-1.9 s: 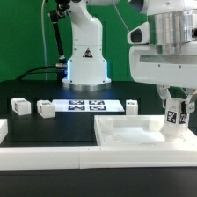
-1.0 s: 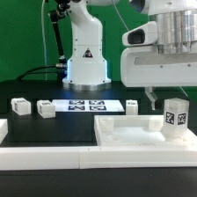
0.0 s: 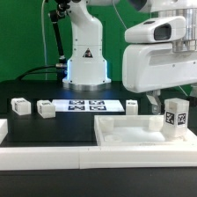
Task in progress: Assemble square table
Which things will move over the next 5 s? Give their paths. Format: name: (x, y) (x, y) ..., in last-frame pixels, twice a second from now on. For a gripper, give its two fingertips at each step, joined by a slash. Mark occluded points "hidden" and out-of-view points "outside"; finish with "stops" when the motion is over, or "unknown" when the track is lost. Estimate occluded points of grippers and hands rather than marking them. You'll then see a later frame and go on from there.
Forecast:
gripper: (162, 113)/(190, 107) (170, 111)/(182, 108) (168, 111)/(184, 109) (167, 110)/(184, 111) (168, 109)/(182, 112) (167, 110)/(185, 112) (158, 109)/(195, 110) (158, 112)/(193, 109) (160, 113)/(188, 107) (168, 112)/(181, 109) (166, 111)/(182, 110)

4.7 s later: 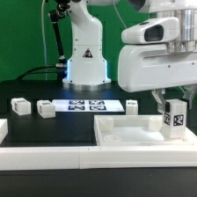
gripper: (168, 111)/(182, 109) (167, 111)/(183, 110) (168, 110)/(184, 112) (169, 110)/(183, 113) (171, 110)/(183, 113) (162, 109)/(195, 112) (161, 111)/outside (162, 113)/(194, 108) (162, 113)/(187, 108) (168, 112)/(183, 110) (167, 110)/(183, 111)

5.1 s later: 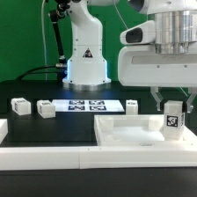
gripper: (167, 110)/(183, 111) (170, 110)/(183, 113) (171, 110)/(181, 113) (164, 108)/(195, 113) (161, 111)/outside (161, 113)/(195, 108) (160, 114)/(191, 108) (168, 112)/(183, 110) (166, 111)/(183, 111) (168, 110)/(183, 112) (169, 110)/(181, 113)

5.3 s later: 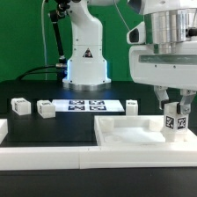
white table leg: (176, 123) (176, 123) (176, 123) (176, 123) (176, 123) (176, 123) (168, 123) (163, 123) stops
white square tabletop: (139, 135) (139, 135) (139, 135) (139, 135) (139, 135) (139, 135) (134, 134) (131, 134) stops
gripper: (169, 110)/(181, 113) (163, 109)/(195, 112) (161, 111)/outside (161, 113)/(195, 109) (167, 113)/(186, 110) (168, 112)/(184, 111) (161, 111)/(178, 112) (156, 111)/(172, 113) (143, 95)/(179, 96) (141, 96)/(177, 98) (131, 94)/(167, 94)

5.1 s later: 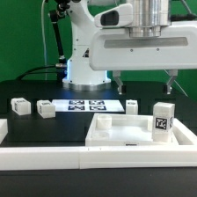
gripper: (127, 94)/(162, 93) (125, 95)/(160, 95) (117, 96)/(146, 96) (118, 98)/(146, 98) (121, 97)/(148, 97) (123, 97)/(149, 96) (122, 97)/(148, 96) (122, 97)/(148, 97) (119, 103)/(144, 103) (117, 107)/(142, 107) (121, 109)/(140, 109)

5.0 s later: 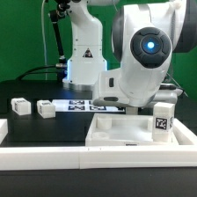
white table leg: (132, 107) (131, 107) (129, 100) (128, 92) (128, 78) (129, 78) (127, 83) (119, 91) (111, 98) (99, 106) (102, 107)
gripper: (121, 109)/(140, 109) (125, 109)/(136, 109) (122, 96)/(134, 96) (121, 90)/(134, 90) (121, 77)/(135, 76) (123, 75)/(138, 74) (121, 73)/(137, 72) (111, 80)/(127, 80) (102, 87)/(119, 87) (91, 95)/(107, 96) (94, 95)/(110, 96)

